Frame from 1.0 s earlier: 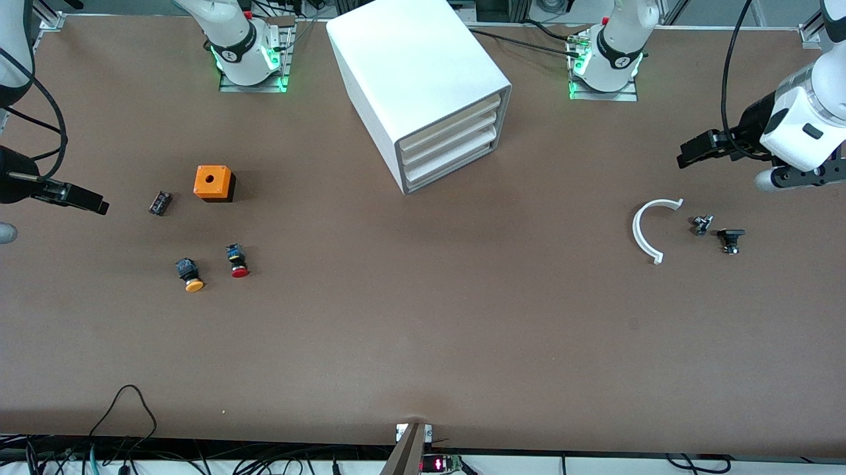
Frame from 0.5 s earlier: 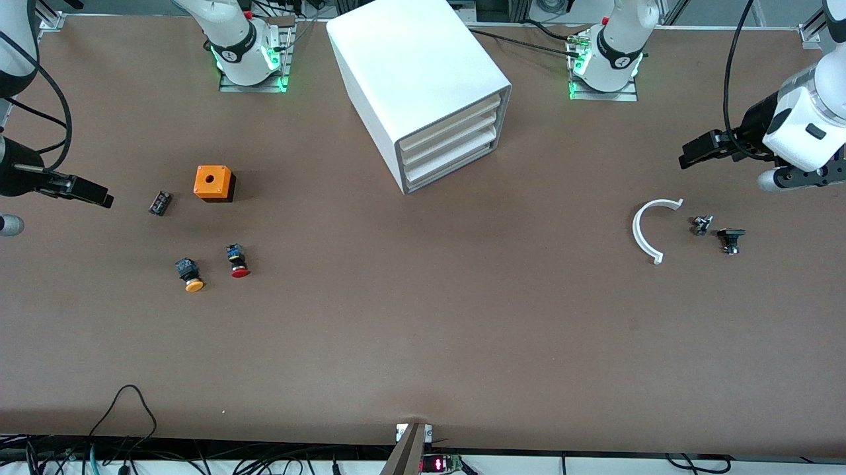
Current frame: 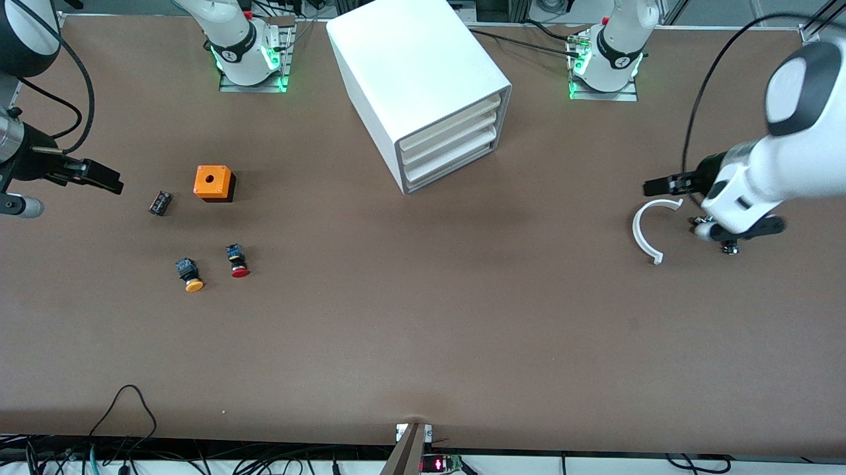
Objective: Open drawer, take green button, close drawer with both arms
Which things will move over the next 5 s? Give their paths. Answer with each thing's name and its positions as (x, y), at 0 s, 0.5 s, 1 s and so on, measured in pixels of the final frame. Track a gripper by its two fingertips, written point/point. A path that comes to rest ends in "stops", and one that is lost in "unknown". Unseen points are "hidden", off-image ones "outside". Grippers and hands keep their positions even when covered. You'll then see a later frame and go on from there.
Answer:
white bottom drawer: (430, 133) (430, 133) (430, 133) (430, 134) (451, 159) (471, 183) stops
robot's left gripper: (647, 189)/(690, 183) (521, 189)/(549, 189) (466, 156)/(486, 161) (457, 144)/(474, 152) (472, 171)/(477, 173) (499, 211)/(510, 216) (629, 228)/(661, 248) (713, 147)/(765, 164) (699, 149)/(751, 163) stops
robot's right gripper: (69, 182)/(118, 190) (73, 198)/(122, 205) (144, 220)/(191, 223) (212, 242)/(256, 239) (240, 252)/(284, 247) (307, 244)/(348, 225) (394, 228)/(420, 195) (437, 208)/(447, 173) (451, 213)/(456, 180) stops

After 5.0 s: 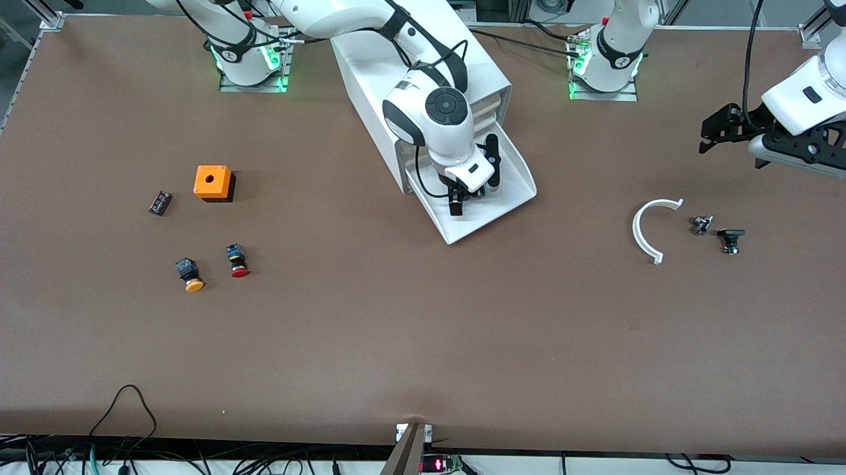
white bottom drawer: (471, 183) (471, 183) (471, 183) (471, 183) (471, 183) (465, 176) (442, 148) (434, 139) (431, 135) stops
green push button: (468, 191) (471, 194) (474, 197) (463, 210) (383, 275) (318, 292) (284, 276) (278, 269) stops
robot's left gripper: (702, 150)/(753, 164) (701, 157)/(751, 171) (682, 175)/(728, 189) (618, 202)/(660, 205) (545, 228)/(581, 224) (494, 218)/(526, 210) (466, 192)/(497, 183) (453, 168)/(484, 160) (453, 168)/(485, 159) (550, 217)/(584, 209) (686, 163)/(734, 162)
robot's right gripper: (457, 212)/(457, 180) (461, 206)/(460, 183) (461, 205)/(460, 191) (460, 216)/(462, 202) (371, 281)/(384, 267) (302, 291)/(317, 280) (265, 271)/(280, 265) (266, 260)/(283, 256) (244, 260)/(282, 253) (215, 240)/(258, 236) (132, 227)/(181, 231)

